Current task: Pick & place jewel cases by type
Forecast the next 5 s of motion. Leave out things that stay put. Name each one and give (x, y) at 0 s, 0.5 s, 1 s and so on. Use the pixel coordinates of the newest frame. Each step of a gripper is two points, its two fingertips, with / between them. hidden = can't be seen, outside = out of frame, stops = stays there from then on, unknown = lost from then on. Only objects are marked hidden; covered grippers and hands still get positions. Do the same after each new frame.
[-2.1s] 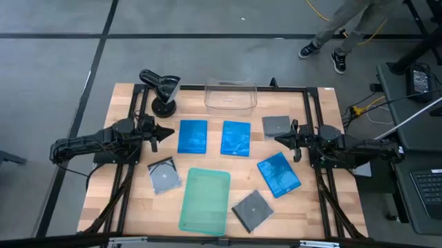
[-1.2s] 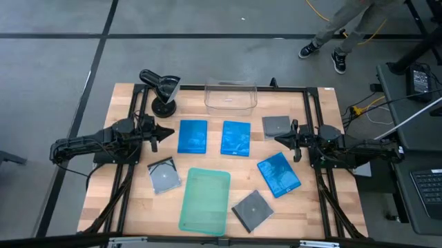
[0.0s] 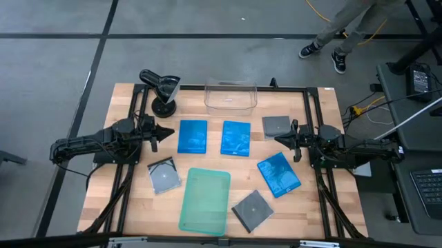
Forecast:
robot's left gripper: (175, 132)/(175, 132) (175, 132)/(175, 132) (175, 128)/(175, 128) (173, 121)/(173, 121) (172, 113)/(173, 114) (196, 103)/(196, 103) (216, 113)/(216, 113) (219, 122)/(219, 122) (218, 129)/(218, 130) (216, 135)/(216, 135) (216, 135)/(217, 136)
robot's right gripper: (274, 139)/(274, 138) (274, 139)/(274, 138) (275, 138)/(275, 138) (276, 136)/(276, 135) (277, 123)/(277, 123) (271, 118)/(271, 117) (272, 122)/(272, 122) (269, 126)/(269, 126) (262, 131)/(262, 131) (256, 138)/(256, 138) (253, 138)/(253, 138)

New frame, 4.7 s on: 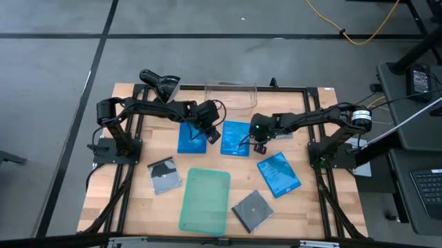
robot's left gripper: (216, 135)/(216, 135) (217, 134)/(220, 136) (218, 139)/(223, 141) (219, 139)/(225, 141) (221, 141)/(226, 143) (223, 141)/(228, 143) (225, 141)/(230, 143) (225, 140)/(230, 142) (226, 136)/(231, 138) (233, 133)/(238, 136) (233, 133)/(238, 136)

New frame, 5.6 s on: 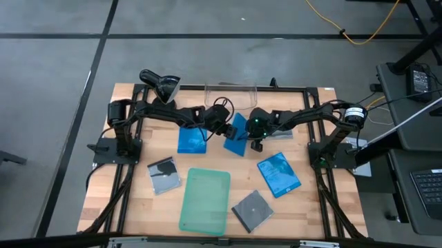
blue plastic disc case: (237, 134) (238, 138) (236, 127) (235, 115) (233, 116) (234, 119) (231, 113) (230, 111) (224, 108) (216, 101) (220, 100)
robot's left gripper: (234, 133)/(235, 134) (232, 135)/(233, 135) (231, 129)/(232, 130) (226, 114)/(227, 115) (224, 117)/(224, 118) (226, 117)/(226, 119) (222, 114)/(222, 115) (220, 113)/(220, 114) (215, 110)/(215, 111) (209, 104)/(209, 106) (211, 103)/(211, 105)
robot's right gripper: (248, 139)/(248, 139) (255, 134)/(255, 134) (259, 124)/(259, 124) (258, 119)/(258, 119) (261, 121)/(261, 121) stops

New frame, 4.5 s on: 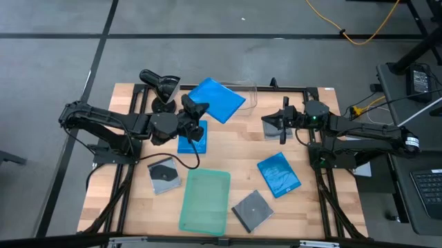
blue plastic disc case: (216, 101) (220, 100) (225, 106) (224, 118) (225, 121) (227, 121) (231, 127) (231, 141) (216, 172) (211, 196) (209, 205)
robot's left gripper: (209, 104)/(209, 106) (211, 103)/(211, 105) (214, 108)/(215, 110) (216, 119)/(216, 121) (215, 123)/(216, 124) (217, 121)/(218, 122) (221, 127)/(222, 127) (219, 142)/(219, 143) (206, 172)/(206, 173) (203, 193)/(203, 193) (202, 202)/(203, 202)

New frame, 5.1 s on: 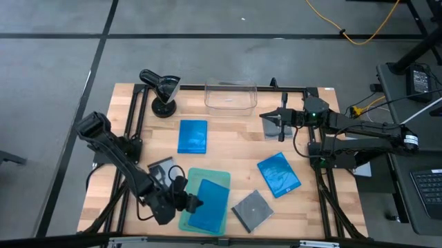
robot's left gripper: (202, 202)/(203, 203) (199, 198)/(200, 198) (200, 196)/(201, 196) (200, 197)/(202, 197) (198, 199)/(204, 201) (188, 201)/(196, 204) (182, 173)/(191, 175) (172, 143)/(181, 144) (164, 135)/(173, 137) (168, 133)/(168, 133) (176, 132)/(176, 132)
robot's right gripper: (260, 116)/(260, 116) (260, 116)/(260, 116) (260, 116)/(260, 116) (260, 116)/(260, 116) (260, 117)/(260, 117) (260, 117)/(260, 117) (257, 121)/(257, 121) (252, 119)/(252, 119) (251, 115)/(251, 115) (250, 113)/(250, 113) (247, 118)/(247, 118)

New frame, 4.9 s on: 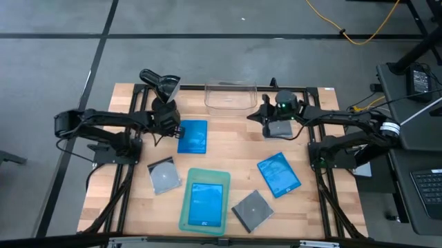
blue plastic disc case: (193, 136) (201, 140) (210, 143) (217, 145) (218, 146) (218, 146) (220, 144) (222, 143) (224, 143) (228, 143) (233, 143)
robot's left gripper: (174, 131)/(174, 131) (186, 135)/(186, 135) (197, 136)/(197, 136) (207, 136)/(207, 136) (198, 136)/(198, 136) (196, 152)/(196, 152) (202, 160)/(202, 160) (206, 155)/(206, 155) (204, 149)/(204, 149) (210, 143)/(211, 144) (219, 143)/(219, 143)
robot's right gripper: (247, 117)/(247, 117) (248, 122)/(248, 121) (253, 129)/(253, 129) (251, 139)/(251, 139) (250, 141)/(250, 141) stops

